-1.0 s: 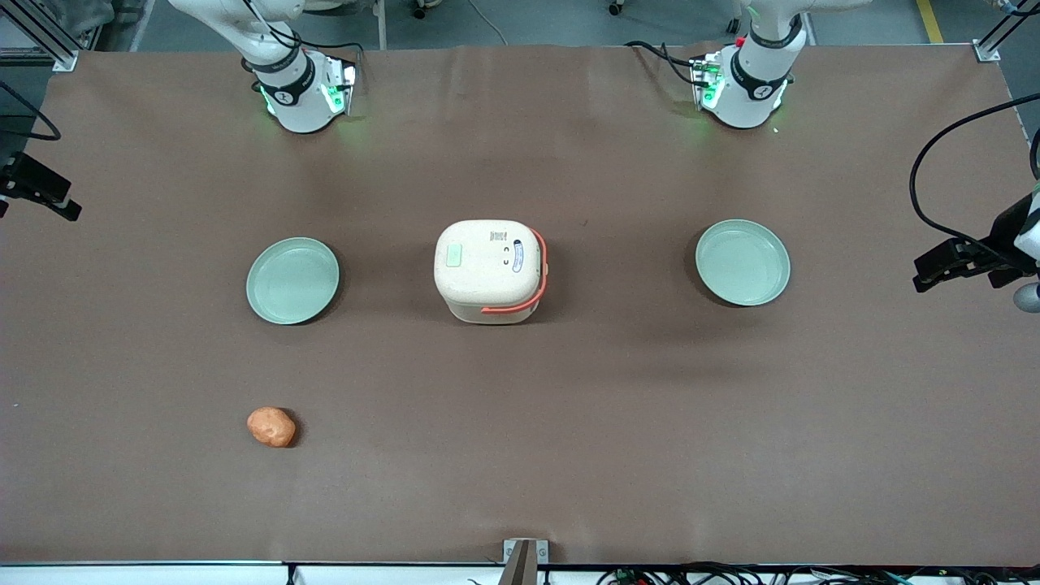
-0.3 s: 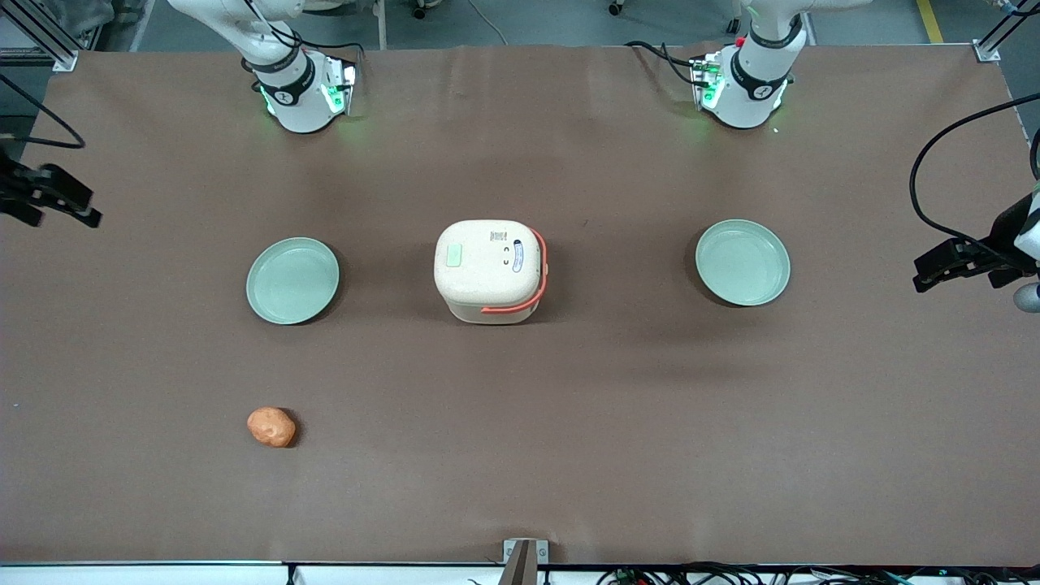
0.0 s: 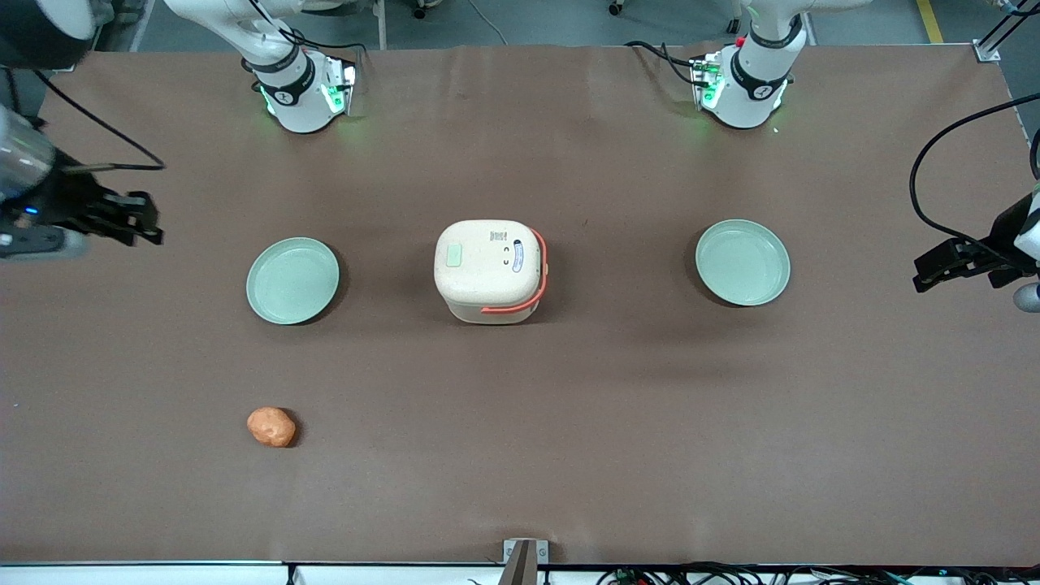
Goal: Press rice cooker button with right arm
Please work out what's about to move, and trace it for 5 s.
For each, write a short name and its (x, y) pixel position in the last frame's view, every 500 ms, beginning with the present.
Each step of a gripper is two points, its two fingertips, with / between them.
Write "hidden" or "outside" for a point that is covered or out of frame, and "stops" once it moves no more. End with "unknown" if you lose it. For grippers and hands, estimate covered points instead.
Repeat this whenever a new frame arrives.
white rice cooker lid: (488, 260) (488, 260) (488, 260) (488, 260) (488, 260) (488, 260) (488, 259) (489, 259) (523, 242) stops
gripper: (134, 240)/(161, 238) (296, 251)/(297, 251) (422, 248)/(423, 248) (434, 257)/(435, 257) (450, 250)/(450, 250) (450, 249)/(451, 249) (454, 251)/(454, 251) (453, 249)/(453, 249) (391, 219)/(393, 219) (244, 247)/(258, 250) (115, 242)/(168, 260)

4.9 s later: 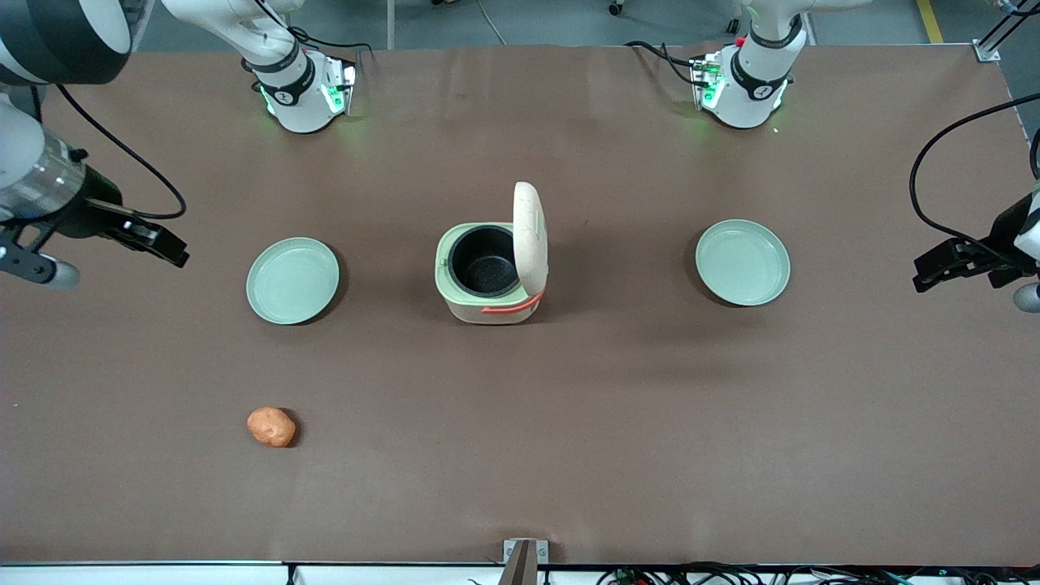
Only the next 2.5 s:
gripper: (142, 246)/(182, 261) (46, 231)/(111, 243) (7, 225)/(75, 232) outside/(60, 233) outside/(60, 234) outside/(63, 225)

